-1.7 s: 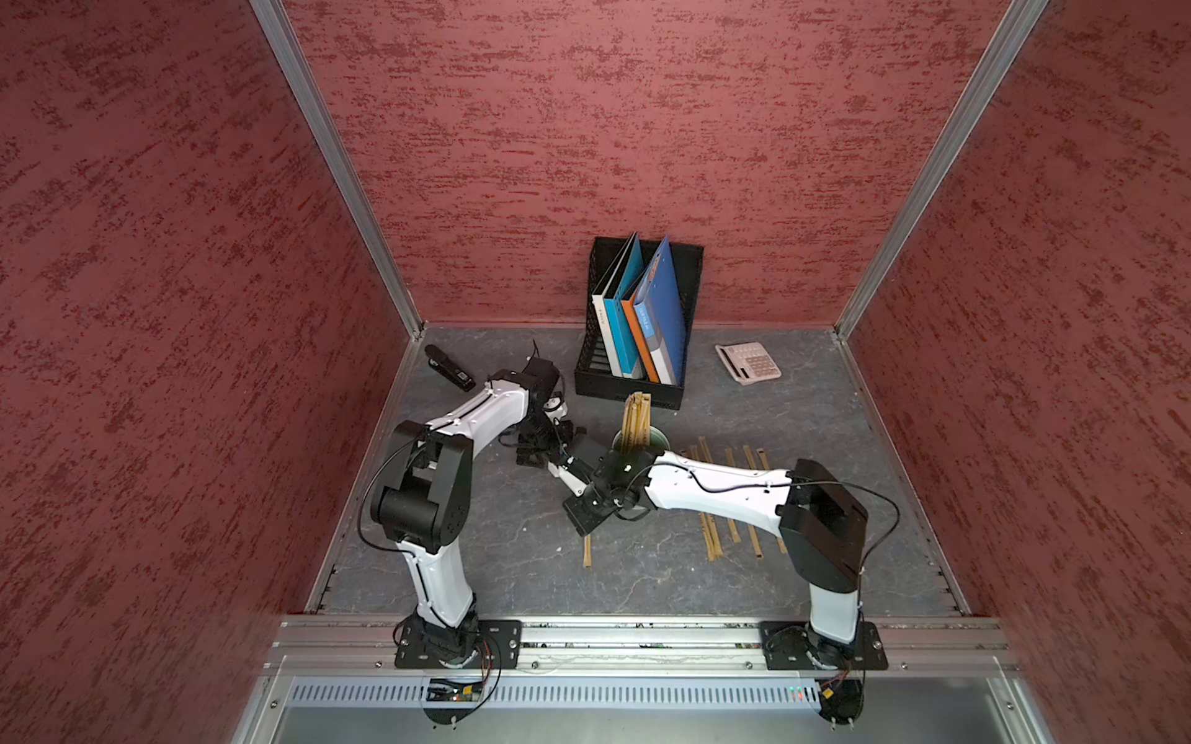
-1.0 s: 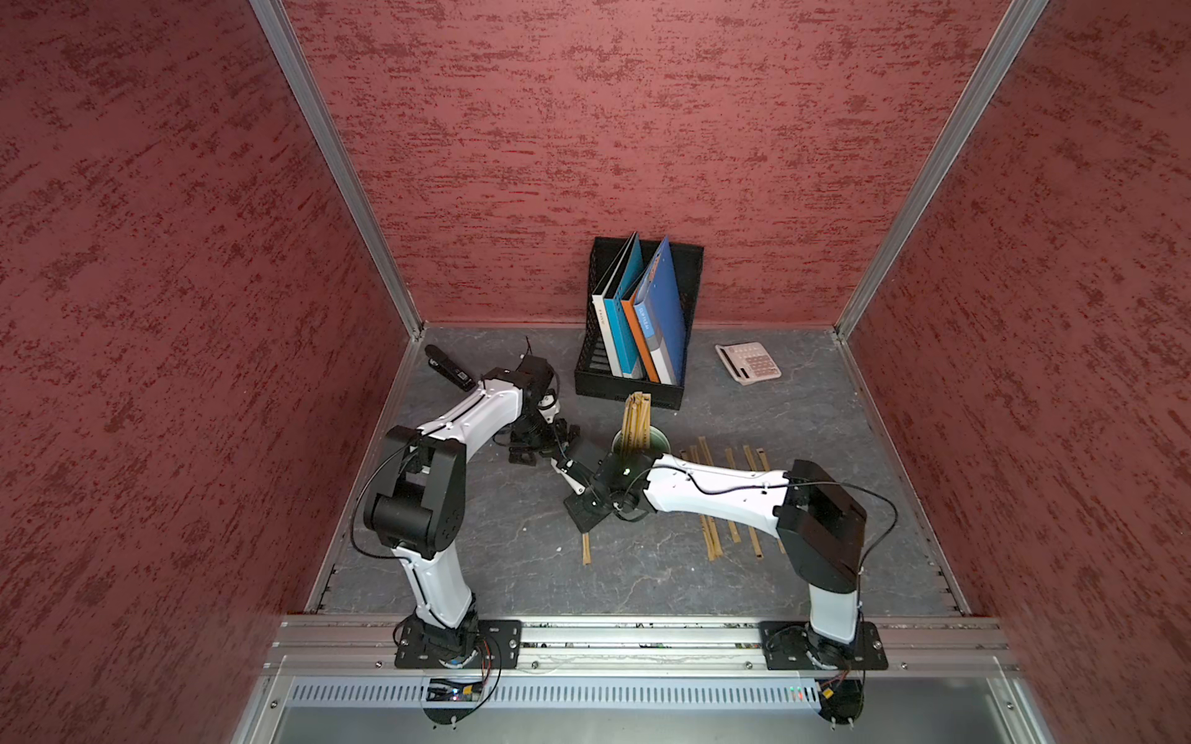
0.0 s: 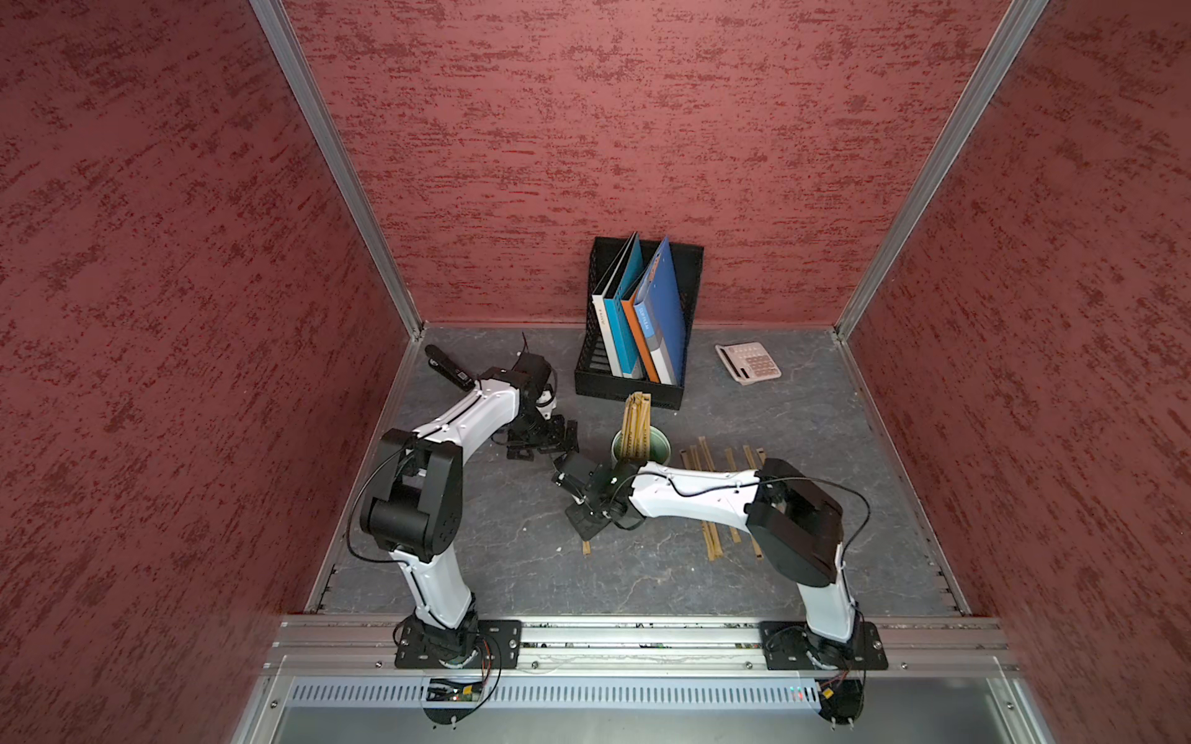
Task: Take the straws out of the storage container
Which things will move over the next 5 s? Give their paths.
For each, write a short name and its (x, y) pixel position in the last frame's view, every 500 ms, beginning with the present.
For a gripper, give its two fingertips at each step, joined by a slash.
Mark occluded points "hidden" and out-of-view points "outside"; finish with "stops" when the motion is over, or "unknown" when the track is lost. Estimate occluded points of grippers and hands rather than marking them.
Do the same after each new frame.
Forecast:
tan paper-wrapped straw: (631, 441) (631, 441) (631, 441) (631, 441) (631, 441) (631, 441) (631, 441) (631, 441) (623, 433) (599, 411) (575, 388)
left gripper: (575, 443)/(575, 428) (568, 431)/(566, 415) (567, 423)/(564, 408) (571, 421)/(570, 408) (592, 427)/(592, 415) (617, 433)/(617, 418) (619, 431)/(619, 418) (622, 429)/(622, 418) (615, 419)/(616, 410) (592, 392)/(592, 384) (568, 366)/(569, 358)
right gripper: (579, 534)/(592, 536) (587, 517)/(598, 518) (622, 481)/(631, 483) (655, 446)/(662, 450) (660, 442)/(666, 446) (674, 437)/(678, 443) (675, 438)/(680, 444) (676, 439)/(682, 444) (677, 438)/(682, 444) stops

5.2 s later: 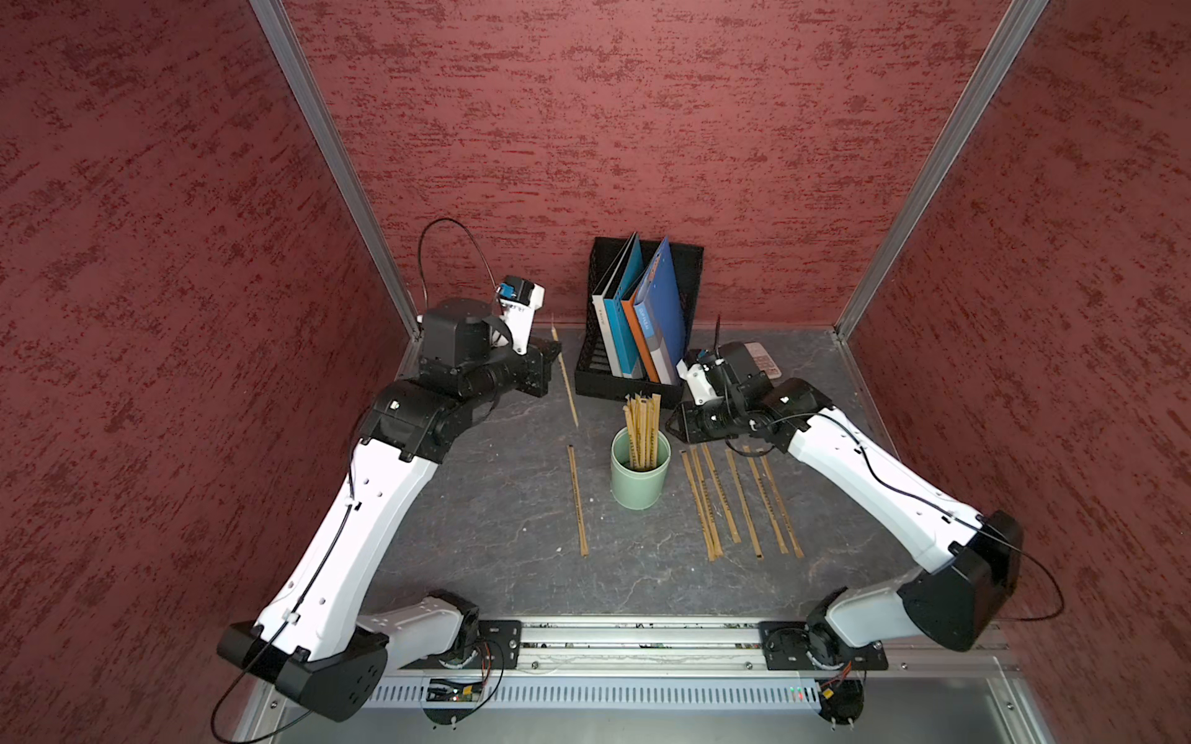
tan paper-wrapped straw: (564, 378) (556, 476) (552, 506) (552, 506) (556, 505) (561, 501) stops
tan paper-wrapped straw: (642, 439) (642, 439) (642, 439) (642, 439) (642, 439) (643, 436) (649, 422) (667, 402) (685, 382) (725, 396) (750, 462)
left gripper: (556, 353)/(558, 346) (554, 437)/(561, 432) (550, 461)/(558, 458) (550, 461)/(557, 458) (552, 460)/(559, 457) (557, 457)/(562, 453) stops
right gripper: (672, 428)/(677, 439) (646, 434)/(656, 445) (640, 436)/(649, 445) (636, 434)/(645, 442) (635, 435)/(642, 441) (639, 431)/(644, 437) (650, 414)/(655, 420) (669, 393)/(674, 399) (688, 372)/(692, 378) (724, 381)/(730, 384) (743, 438)/(751, 438)

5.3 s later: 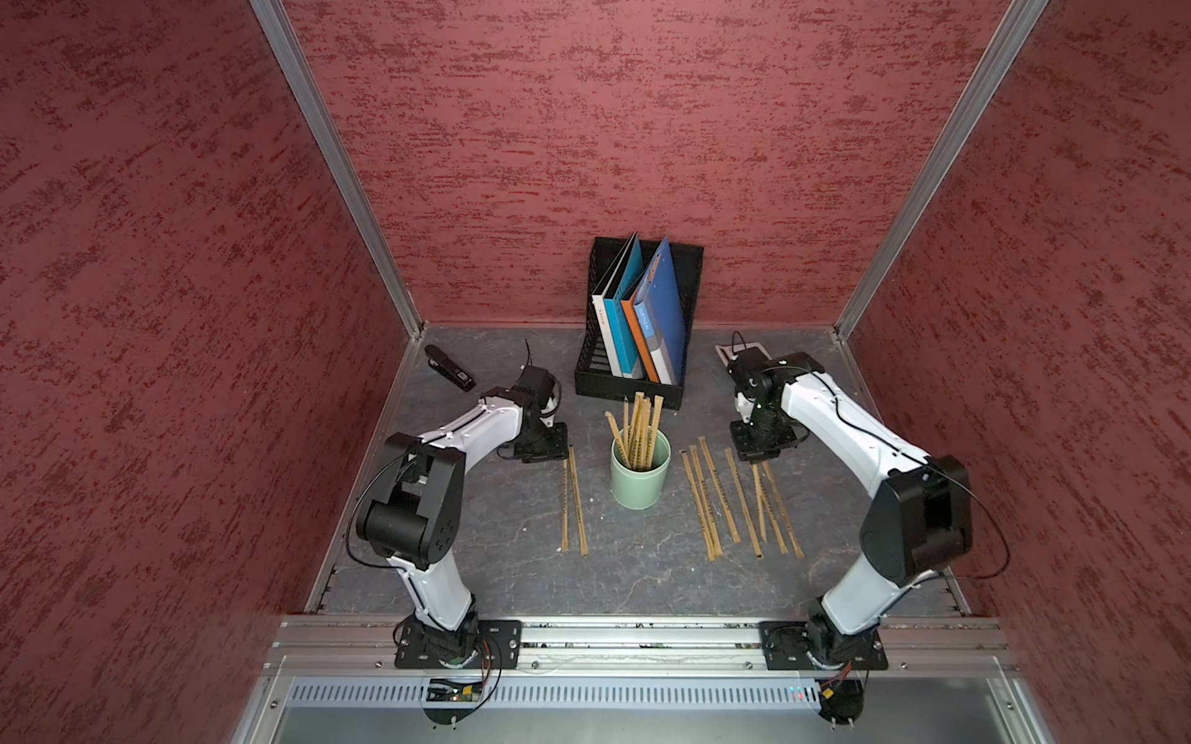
tan paper-wrapped straw: (651, 441) (651, 441) (651, 441) (651, 441) (651, 441) (651, 441) (651, 441) (651, 441) (657, 436) (670, 424) (726, 396)
right gripper: (750, 458)/(757, 458) (741, 465)/(748, 465) (737, 465)/(746, 465) (703, 436)/(712, 442) (670, 407)/(677, 418) (659, 411)/(667, 422) (652, 413)/(660, 424) (653, 415)/(658, 423) (662, 409)/(665, 414) (683, 389)/(687, 394) (734, 367)/(740, 373)

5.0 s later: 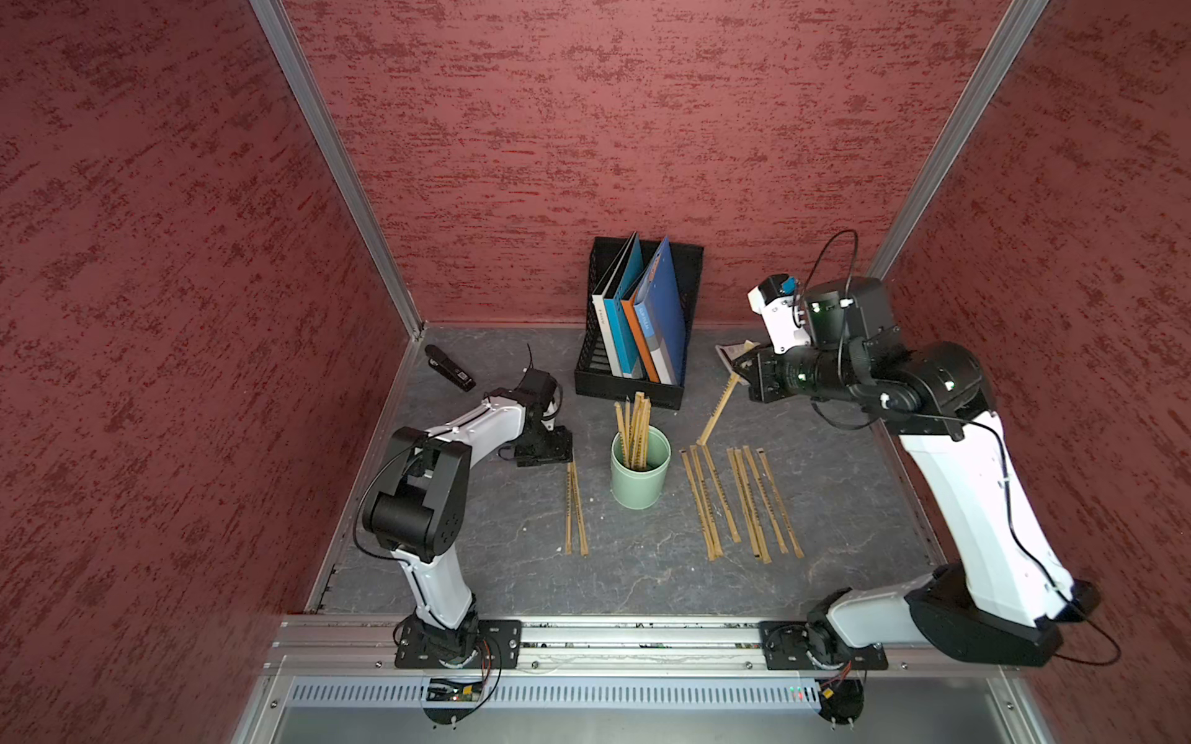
tan paper-wrapped straw: (726, 392) (729, 439) (746, 482) (740, 496) stops
right gripper: (735, 365)/(741, 370) (726, 407)/(733, 407) (732, 437)/(739, 437) (722, 447)/(729, 447) (720, 452)/(730, 452) (711, 440)/(724, 441) (659, 420)/(670, 429) (636, 424)/(647, 435) stops

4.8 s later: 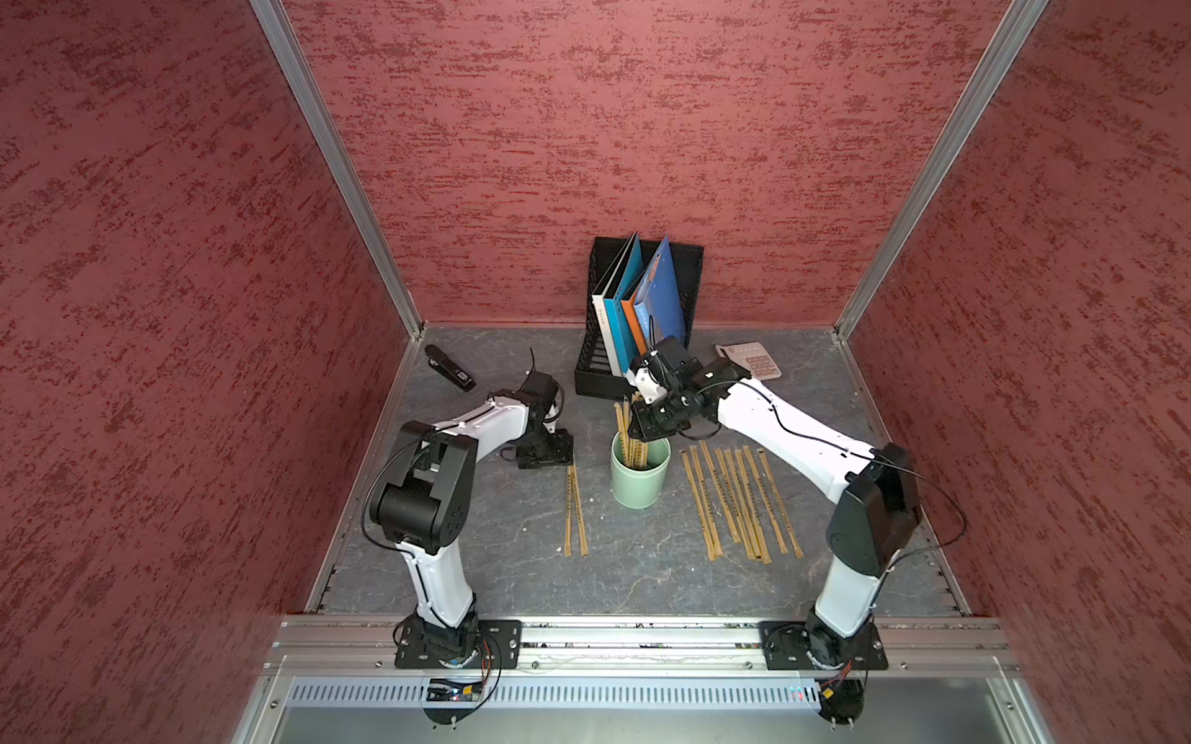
tan paper-wrapped straw: (636, 439) (634, 434) (634, 429) (642, 425) (666, 403) (702, 411) (720, 462) (718, 493) stops
right gripper: (631, 430)/(638, 437) (634, 421)/(640, 429) (640, 414)/(646, 422) (657, 407)/(663, 416) (676, 382)/(681, 389) (703, 395)/(709, 400) (718, 438)/(726, 439) (718, 458)/(726, 458) (680, 481)/(692, 490) (642, 502)/(657, 516) (604, 512)/(618, 523)

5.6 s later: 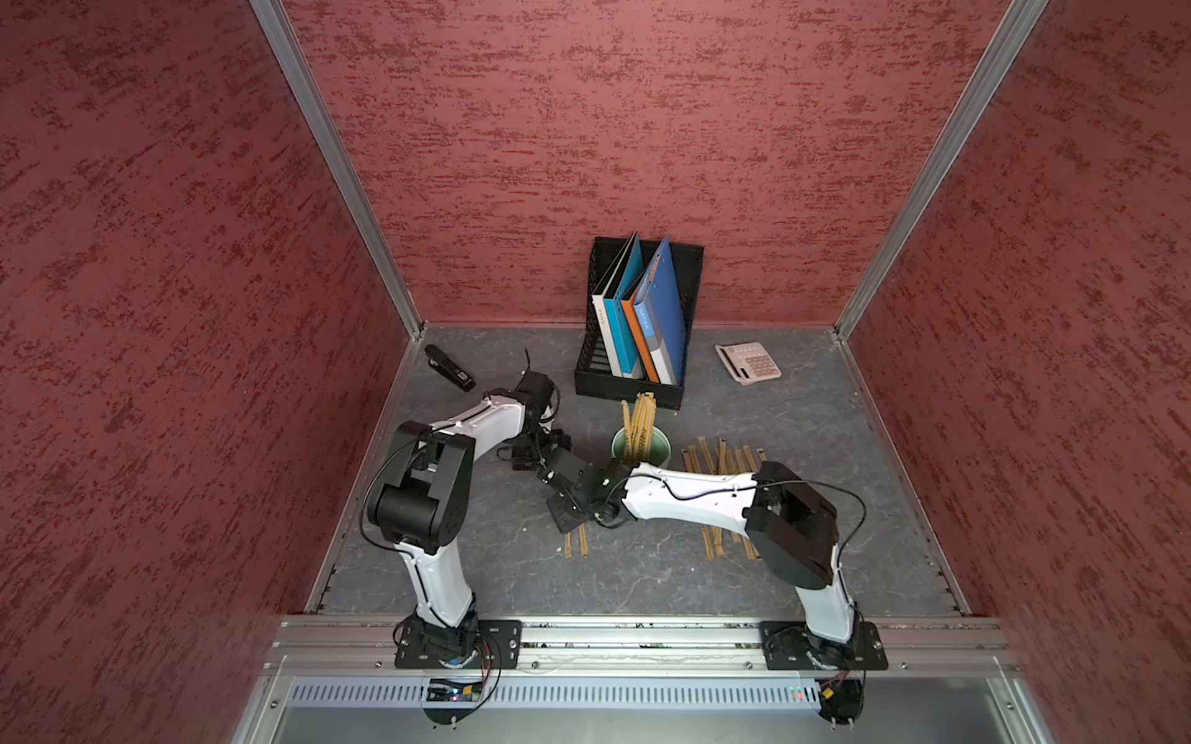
left gripper: (564, 461)/(568, 454) (562, 461)/(568, 454) (562, 461)/(568, 454) (562, 461)/(568, 454) (562, 461)/(568, 454) (562, 461)/(568, 454) (562, 461)/(568, 454) (562, 461)/(568, 454) (564, 450)/(568, 440) (567, 438)/(569, 427) (569, 426)/(569, 413)
right gripper: (558, 525)/(571, 530) (556, 523)/(569, 526) (560, 523)/(573, 526) (573, 532)/(584, 536) (574, 537)/(586, 541) (571, 545)/(583, 549) (569, 545)/(581, 549) (568, 547)/(579, 551) (597, 513)/(607, 518) (627, 480)/(636, 485) (657, 446)/(664, 452)

